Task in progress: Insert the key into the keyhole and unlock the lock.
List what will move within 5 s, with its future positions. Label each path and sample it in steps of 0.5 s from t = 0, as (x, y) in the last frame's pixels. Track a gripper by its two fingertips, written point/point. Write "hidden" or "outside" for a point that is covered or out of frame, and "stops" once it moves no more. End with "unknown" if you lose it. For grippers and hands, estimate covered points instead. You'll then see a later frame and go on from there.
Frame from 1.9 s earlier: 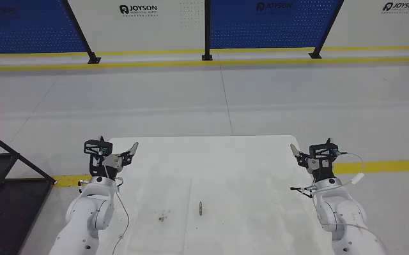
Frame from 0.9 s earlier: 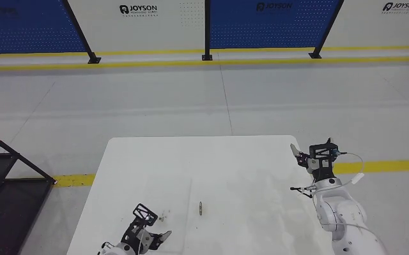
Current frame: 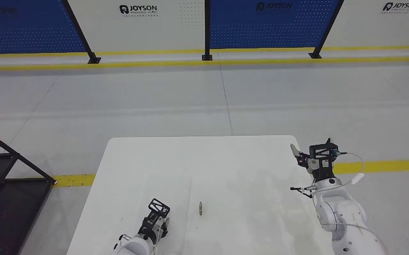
robot's left gripper: (156, 212)/(171, 221) (161, 212)/(169, 218) (160, 212)/(168, 217) (159, 213)/(170, 220) (162, 216)/(166, 219) (161, 216)/(162, 216) (168, 201)/(168, 201) (153, 193)/(153, 193) stops
robot's right gripper: (289, 145)/(330, 140) (289, 145)/(330, 140) (289, 145)/(330, 140) (289, 145)/(330, 140) (289, 145)/(330, 140) (289, 145)/(330, 140) (289, 145)/(330, 140) (245, 183)/(277, 163) (198, 230)/(220, 197) (190, 224)/(213, 199) (195, 209)/(206, 199)

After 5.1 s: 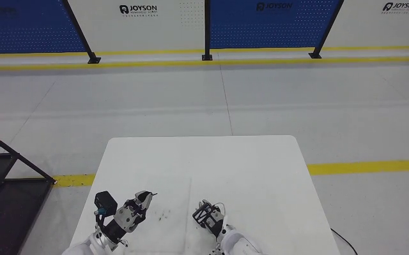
small silver key: (153, 195) (153, 195) (156, 191) (166, 193) (175, 191) (184, 189) (189, 189) (191, 187) stops
brass padlock: (201, 208) (201, 201) (212, 186) (212, 186) (209, 183) (206, 181) (206, 181) (206, 181) (206, 181) (205, 181) (202, 183)
robot's left gripper: (153, 193)/(153, 193) (153, 193)/(153, 193) (156, 189)/(156, 189) (161, 191)/(162, 191) (170, 186)/(170, 187) (181, 187)/(181, 188) (187, 187)/(187, 187) (188, 185)/(188, 185) stops
robot's right gripper: (195, 209)/(205, 200) (197, 198)/(198, 198) (209, 183)/(209, 183) (210, 184)/(210, 183) (209, 178)/(209, 177) (204, 177)/(204, 177) (204, 177)/(204, 177) (204, 177)/(204, 177) (204, 177)/(204, 177) (203, 177)/(203, 176) (200, 179)/(200, 178)

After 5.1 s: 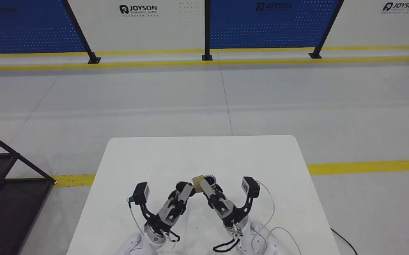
robot's left gripper: (191, 183)/(192, 184) (189, 178)/(190, 193) (191, 182)/(192, 189) (193, 186)/(193, 186) (193, 186)/(194, 186) (197, 188)/(197, 188) (197, 188)/(197, 189) (197, 189)/(197, 190) (194, 190)/(196, 201) (193, 187)/(192, 193) (194, 189)/(194, 189)

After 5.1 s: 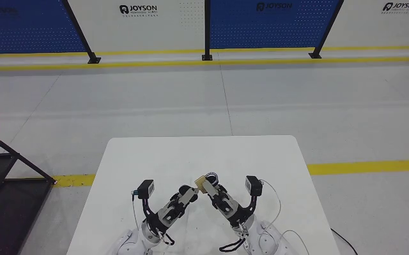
small silver key: (197, 189) (197, 188) (197, 188) (197, 188) (197, 187) (197, 186) (197, 187) (187, 201) (177, 214) (172, 222) (176, 220)
brass padlock: (205, 182) (205, 182) (205, 182) (205, 182) (205, 182) (205, 182) (206, 182) (193, 195) (181, 207) (175, 214) (179, 213)
robot's left gripper: (194, 189)/(194, 189) (195, 188)/(195, 190) (197, 190)/(197, 190) (196, 188)/(196, 188) (197, 187)/(197, 187) (195, 186)/(195, 186) (195, 187)/(196, 187) (179, 183)/(194, 209) (127, 189)/(138, 214) (130, 188)/(144, 211) (130, 187)/(145, 208)
robot's right gripper: (202, 180)/(202, 180) (202, 180)/(202, 180) (202, 180)/(202, 180) (201, 181)/(201, 181) (201, 181)/(201, 181) (201, 181)/(201, 180) (201, 181)/(201, 180) (205, 175)/(205, 175) (173, 209)/(173, 209) (163, 221)/(176, 212) (170, 218)/(195, 196)

